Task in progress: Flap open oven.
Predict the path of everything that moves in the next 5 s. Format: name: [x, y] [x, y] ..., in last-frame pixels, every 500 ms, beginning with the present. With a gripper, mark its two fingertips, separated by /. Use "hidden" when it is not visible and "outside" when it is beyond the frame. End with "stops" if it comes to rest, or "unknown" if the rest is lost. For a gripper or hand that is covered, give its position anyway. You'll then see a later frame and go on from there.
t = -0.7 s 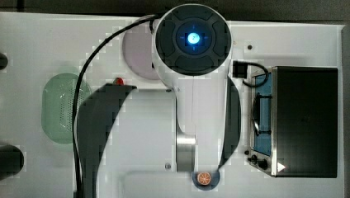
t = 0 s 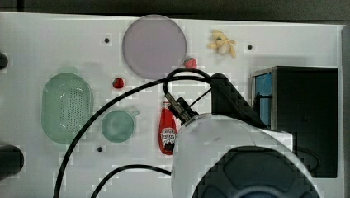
blue oven door with black handle: [263, 113] [263, 113] [263, 113] [263, 113] [263, 113] [263, 113] [263, 113] [262, 113] [250, 113] [241, 113] [235, 112]
gripper: [211, 144]/[187, 114] [209, 134]/[201, 123] [237, 127]/[227, 120] [271, 118]/[260, 114] [279, 123]/[269, 121] [272, 123]/[263, 121] [273, 122]/[264, 121] [266, 118]/[257, 118] [243, 112]/[234, 113] [217, 112]/[210, 113] [211, 113]/[205, 113]

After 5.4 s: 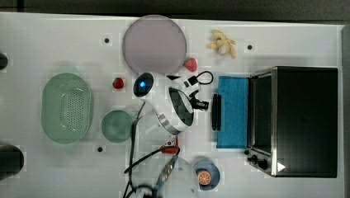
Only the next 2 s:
gripper: [205, 108]/[199, 107] [188, 92]/[181, 86] [197, 110]/[189, 101] [198, 128]/[190, 118] [197, 126]/[188, 115]

